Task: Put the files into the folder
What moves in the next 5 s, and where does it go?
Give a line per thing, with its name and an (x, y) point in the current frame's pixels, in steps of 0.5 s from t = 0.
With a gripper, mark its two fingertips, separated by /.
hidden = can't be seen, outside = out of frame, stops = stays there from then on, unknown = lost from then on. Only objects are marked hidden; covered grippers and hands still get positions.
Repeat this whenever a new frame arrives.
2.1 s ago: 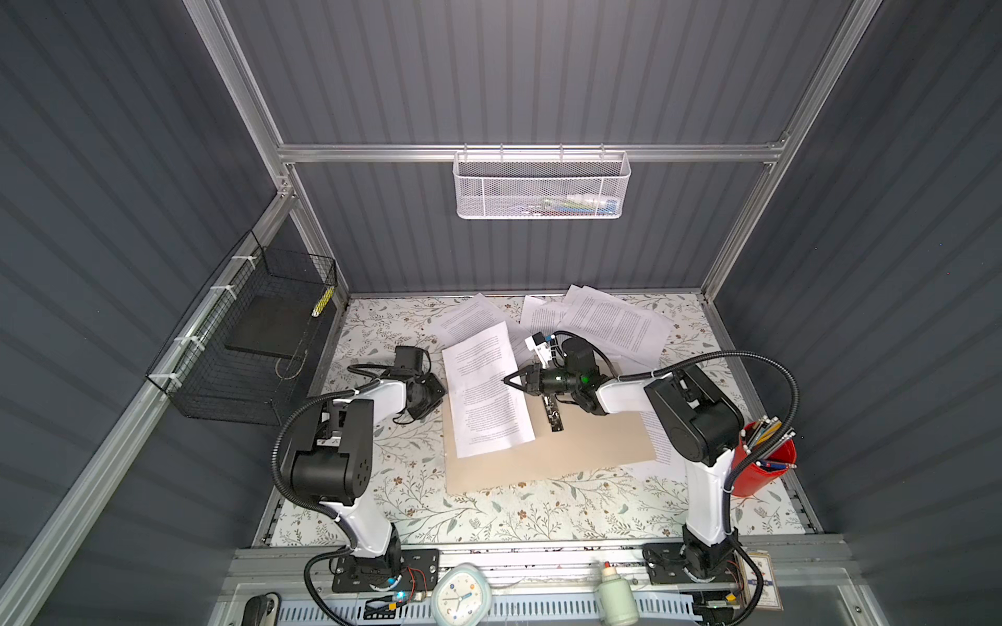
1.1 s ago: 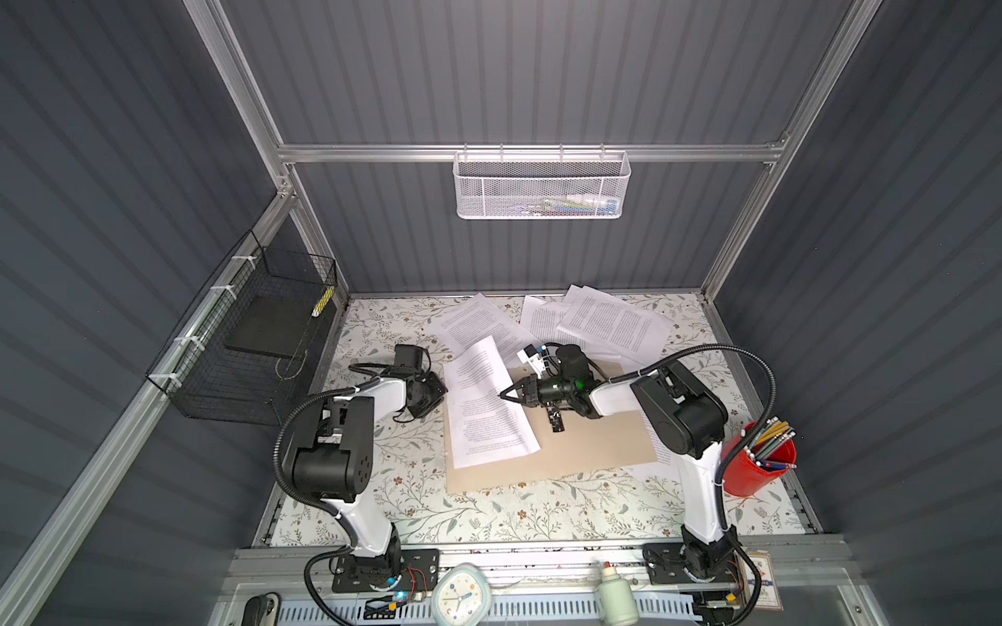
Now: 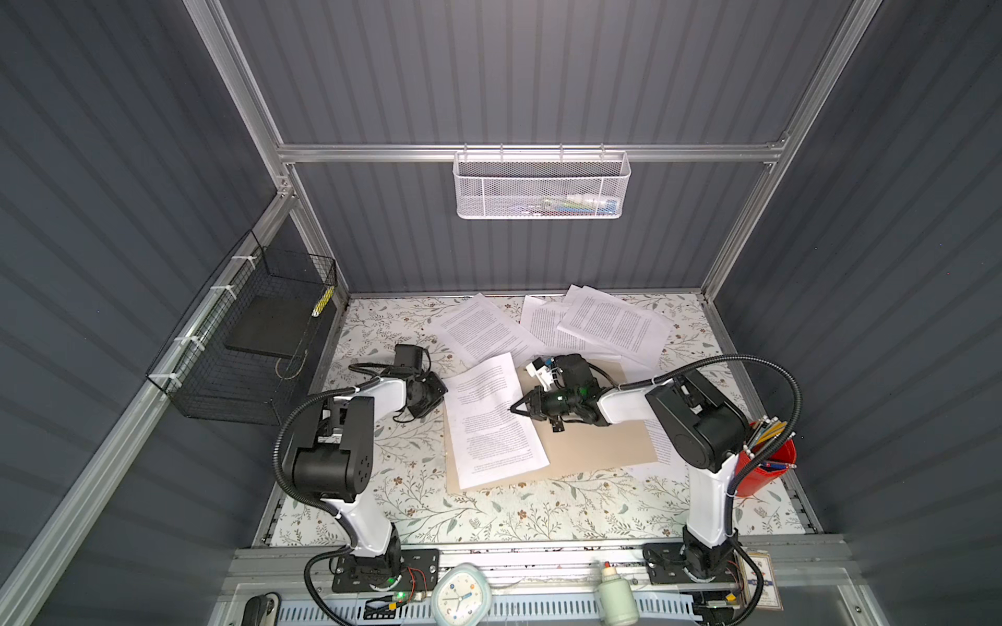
robot's left gripper: (443, 400)/(443, 399) (443, 400)/(443, 399) (442, 399)/(443, 399) (441, 412)/(441, 411) (439, 456)/(440, 455) (449, 470)/(449, 470) (451, 468)/(452, 468) (451, 468)/(452, 468) (452, 467)/(453, 467) (452, 467)/(453, 467) (440, 470)/(440, 470)
robot's right gripper: (512, 409)/(512, 409) (515, 414)/(519, 415) (517, 419)/(526, 421) (530, 436)/(536, 438) (534, 440)/(534, 440) (532, 441)/(532, 441) (531, 443)/(531, 443) (544, 442)/(544, 442) (536, 446)/(536, 446) stops

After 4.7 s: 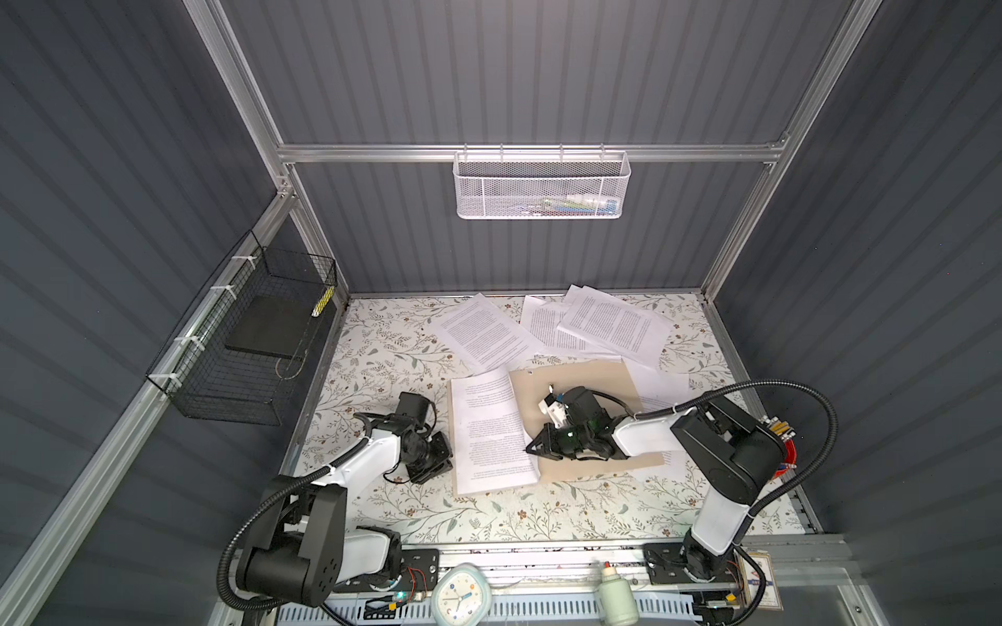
printed text sheet: (492, 430) (492, 430) (498, 430) (498, 430) (496, 429) (495, 427) (496, 427) (496, 427) (496, 427) (486, 430) (437, 447)
tan folder with metal clip: (551, 426) (551, 426) (551, 426) (551, 426) (550, 424) (549, 423) (549, 423) (549, 423) (549, 423) (539, 425) (491, 437)
robot's left gripper: (450, 467)/(451, 467) (441, 470)/(441, 469) (446, 465)/(446, 465) (448, 461)/(449, 460) (450, 457)/(451, 457) (450, 457)/(451, 456) (437, 417)/(456, 408) (524, 396)/(554, 395) (539, 399)/(567, 400) (536, 406)/(555, 407) (494, 424)/(512, 425)
robot's right gripper: (527, 449)/(527, 449) (528, 448)/(528, 448) (527, 439)/(533, 442) (530, 428)/(531, 429) (528, 424)/(528, 424) (524, 426)/(527, 427) (550, 386)/(573, 394) (615, 374)/(640, 391) (623, 378)/(648, 397) (624, 379)/(648, 399) (638, 380)/(664, 402)

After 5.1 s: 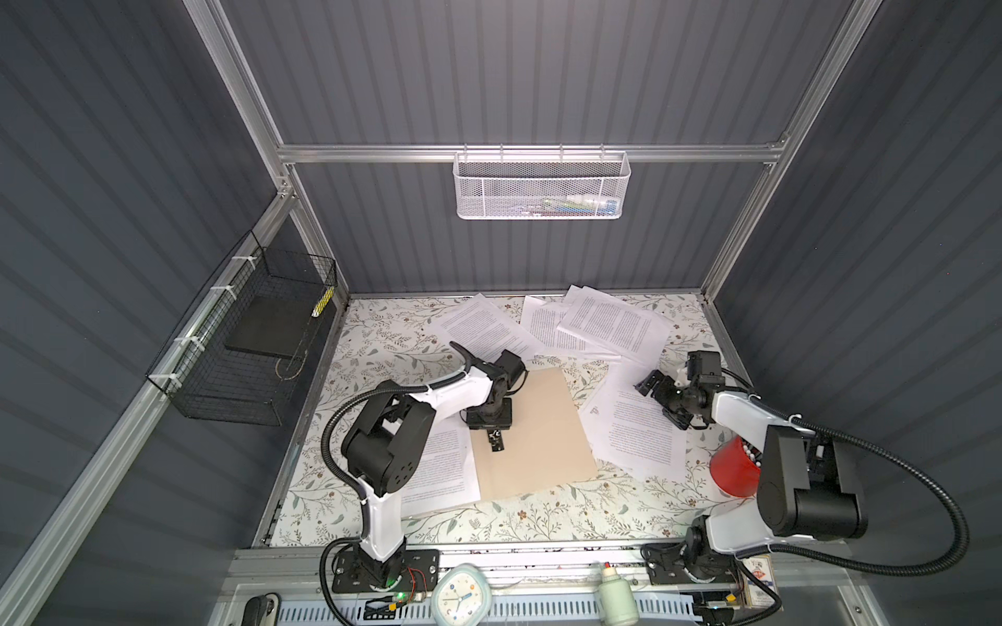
printed text sheet: (645, 423) (626, 419) (618, 417) (618, 416) (615, 415) (617, 415) (620, 414) (624, 410) (617, 394) (588, 366) (558, 386)
robot's left gripper: (482, 426)/(501, 426) (482, 411)/(508, 412) (566, 404)/(593, 410) (576, 423)/(601, 429) (575, 424)/(599, 431) (574, 424)/(599, 431) (574, 424)/(599, 431) (574, 424)/(599, 430) (573, 389)/(609, 403) (501, 373)/(542, 388) (458, 372)/(502, 385)
robot's right gripper: (639, 385)/(665, 407) (628, 387)/(650, 411) (635, 380)/(659, 403) (646, 393)/(668, 420) (640, 388)/(659, 414) (633, 403)/(649, 429) (632, 400)/(646, 423) (644, 414)/(649, 420) (655, 398)/(656, 398) (603, 354)/(603, 354) (542, 358)/(542, 358)

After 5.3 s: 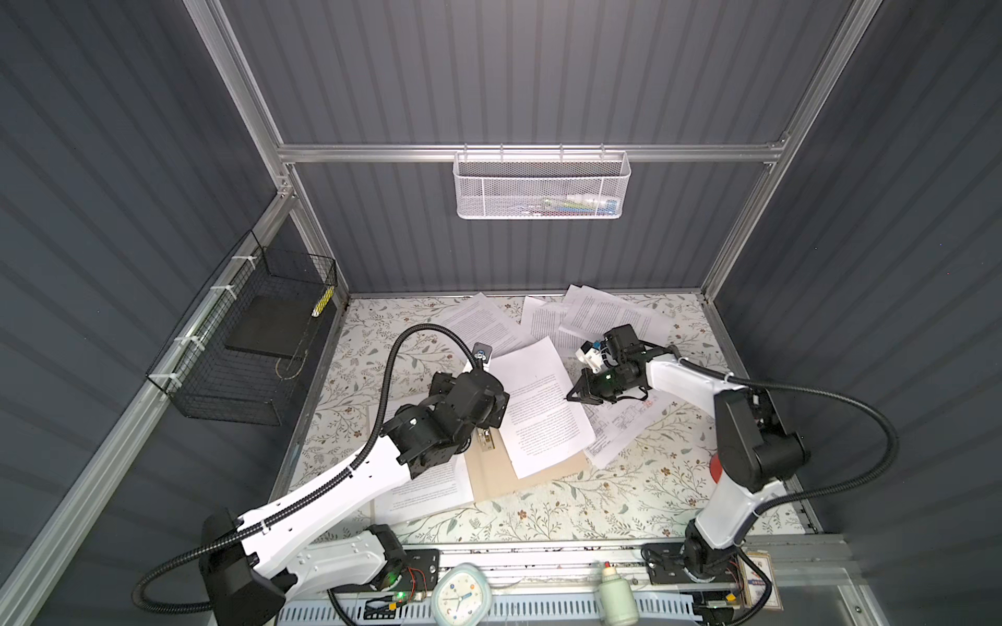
printed text sheet: (537, 407) (531, 419) (526, 421) stops
robot's left gripper: (453, 377)/(497, 391) (451, 386)/(494, 402) (464, 396)/(504, 415) (474, 414)/(512, 434) stops
robot's right gripper: (567, 396)/(568, 396) (563, 409)/(563, 409) (556, 409)/(556, 409) (552, 416)/(552, 416) (553, 420)/(554, 420) (557, 421)/(557, 421) (557, 422)/(557, 422) (555, 418)/(555, 418) stops

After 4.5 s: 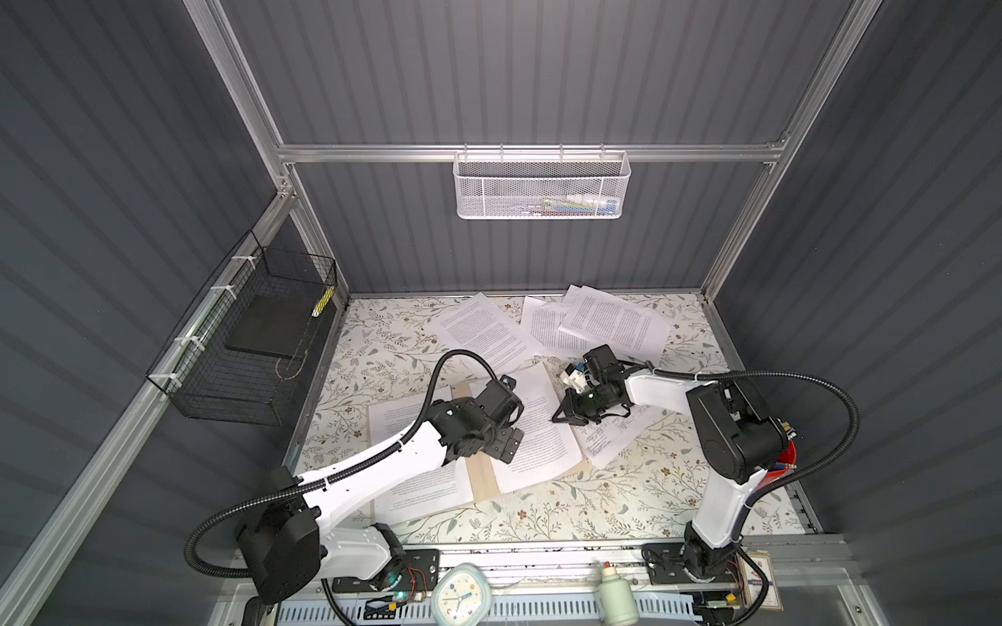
technical drawing sheet: (614, 410) (614, 410) (614, 410) (614, 410) (614, 410) (614, 410) (613, 410) (613, 407) (614, 405) (615, 402) (618, 388)
red pen cup: (751, 462) (751, 462) (751, 462) (751, 462) (751, 462) (751, 462) (751, 462) (756, 468) (764, 479) stops
robot's left gripper: (474, 419)/(512, 439) (474, 419)/(512, 439) (481, 415)/(519, 434) (555, 400)/(589, 415) (584, 405)/(615, 418) (584, 409)/(616, 422) (585, 409)/(616, 422) (586, 409)/(617, 421) (588, 409)/(619, 420) (588, 408)/(620, 418) (601, 380)/(635, 392)
robot's right gripper: (553, 418)/(555, 419) (549, 419)/(560, 423) (566, 396)/(590, 405) (633, 385)/(661, 405) (651, 381)/(676, 405) (649, 372)/(671, 398) (641, 376)/(658, 400) (624, 390)/(635, 410) (632, 400)/(638, 414) (631, 407)/(631, 407) (637, 383)/(637, 383)

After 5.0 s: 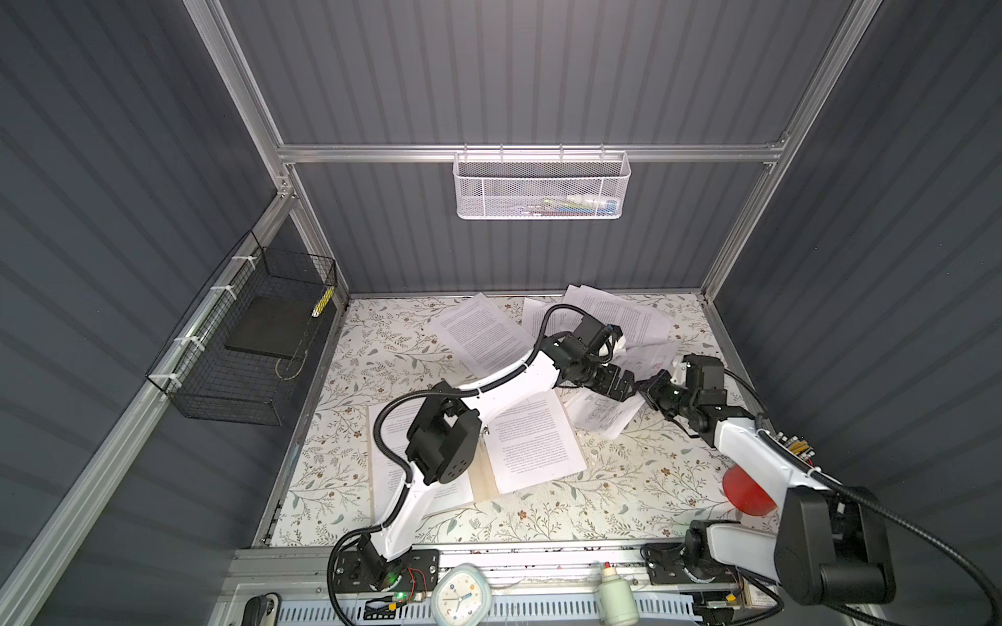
technical drawing sheet: (618, 388) (637, 362) (588, 358) (541, 383) (537, 412) (533, 417) (530, 420) stops
robot's left gripper: (601, 380)/(634, 392) (569, 338)/(609, 355) (499, 362)/(540, 379) (466, 365)/(510, 383) (457, 377)/(499, 398) (462, 385)/(502, 407) (462, 395)/(502, 417) stops
robot's right gripper: (637, 383)/(637, 383) (647, 357)/(647, 357) (571, 349)/(571, 349) (554, 368)/(555, 368) (553, 400)/(553, 400) (546, 401)/(546, 401) (543, 404)/(543, 404) (541, 405)/(541, 405) stops

